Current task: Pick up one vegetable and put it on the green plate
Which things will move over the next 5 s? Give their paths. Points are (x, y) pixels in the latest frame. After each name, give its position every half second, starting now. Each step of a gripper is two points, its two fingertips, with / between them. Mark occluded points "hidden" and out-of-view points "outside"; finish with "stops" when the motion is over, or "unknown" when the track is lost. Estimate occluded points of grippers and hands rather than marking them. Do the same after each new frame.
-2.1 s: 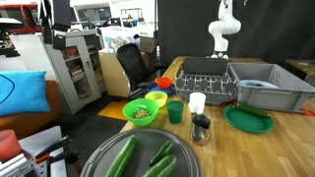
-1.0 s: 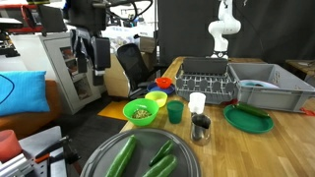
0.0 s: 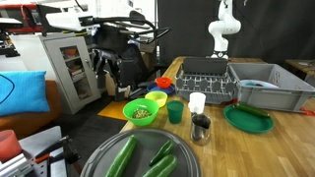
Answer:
small dark green cucumber: (162, 152) (162, 152) (162, 152) (162, 152) (162, 152) (162, 152) (162, 152) (162, 152) (165, 151) (163, 144) (167, 126)
gripper: (119, 100)/(102, 89) (138, 115)/(117, 105) (156, 123)/(134, 114) (163, 131)/(142, 122) (173, 140)/(152, 130) (178, 148)/(157, 136) (175, 149)/(159, 140) (172, 151)/(158, 143) (173, 147)/(167, 143) (172, 145)/(167, 142) (170, 120)/(165, 117)

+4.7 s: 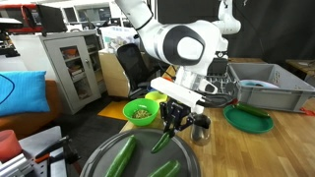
small dark green cucumber: (163, 141) (169, 118) (183, 103) (192, 98) (196, 97) (214, 94) (238, 92) (245, 97) (243, 106) (246, 111) (248, 112)
gripper: (171, 137)/(166, 134) (173, 112)/(167, 110) (192, 91)/(185, 90) (199, 89)/(192, 89) (199, 88)/(192, 89) (221, 81)/(214, 83) (241, 85)/(234, 87) (241, 87)/(236, 90) (238, 100)/(234, 103) (239, 105)/(236, 108) (241, 104)/(235, 110)

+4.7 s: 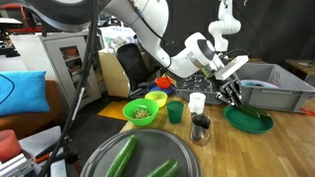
gripper: (240, 105)/(237, 108) (244, 100)/(235, 109) (260, 89)/(244, 102) (276, 88)/(252, 99) (275, 88)/(251, 99) (269, 109)/(242, 114) (272, 117)/(244, 118) (270, 118)/(242, 118) (269, 134)/(243, 124) (266, 134)/(242, 123) (261, 133)/(241, 119)

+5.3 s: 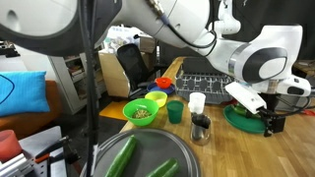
gripper: (266, 135)/(248, 119) (265, 138)/(252, 120) (267, 141)/(256, 121) (259, 137)/(250, 119) (258, 135)/(253, 125) (259, 134)/(258, 132) (259, 134)/(258, 132) (259, 133)/(259, 132) (262, 134)/(261, 133) (264, 133)/(263, 132) (265, 132)/(264, 130)

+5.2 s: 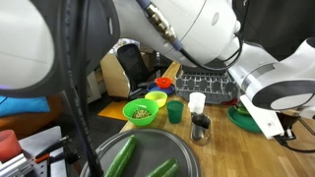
small dark green cucumber: (251, 113) (252, 109) (253, 105) (252, 101) (241, 93) (226, 88) (210, 89) (200, 93) (190, 96) (188, 97) (187, 97)
green plate: (253, 119) (254, 115) (255, 111) (254, 106) (243, 99) (228, 95) (212, 95) (202, 99) (192, 103) (190, 103) (189, 103)
medium dark green cucumber: (255, 109) (256, 105) (256, 101) (255, 96) (244, 88) (229, 84) (214, 84) (204, 88) (194, 92) (191, 92) (191, 92)
gripper: (267, 133)/(266, 132) (272, 136)/(271, 134) (276, 132)/(276, 130) (272, 123)/(271, 122) (262, 113)/(261, 112) (244, 107)/(243, 106) (228, 108)/(227, 107) (217, 111)/(216, 110) (206, 116)/(206, 114) (204, 114)/(203, 113) (204, 114)/(203, 113)

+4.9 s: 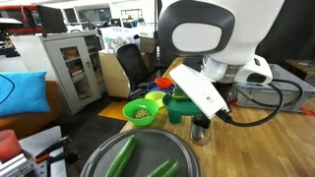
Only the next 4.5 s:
small dark green cucumber: (188, 97) (185, 98) (176, 100) hidden hidden hidden hidden hidden hidden hidden
green plate: (190, 103) (187, 104) (179, 108) (169, 119) (161, 129) (161, 133) (165, 136) (168, 137) stops
medium dark green cucumber: (191, 92) (190, 92) hidden hidden hidden (165, 118) (169, 123) (171, 125) stops
gripper: (204, 114)/(203, 113) (202, 115)/(201, 114) (195, 118)/(194, 117) (187, 134)/(186, 133) (174, 142)/(173, 140) (173, 149)/(172, 148) (179, 152)/(178, 151) (180, 157)/(179, 155) (187, 164)/(178, 147) (195, 171)/(180, 143)

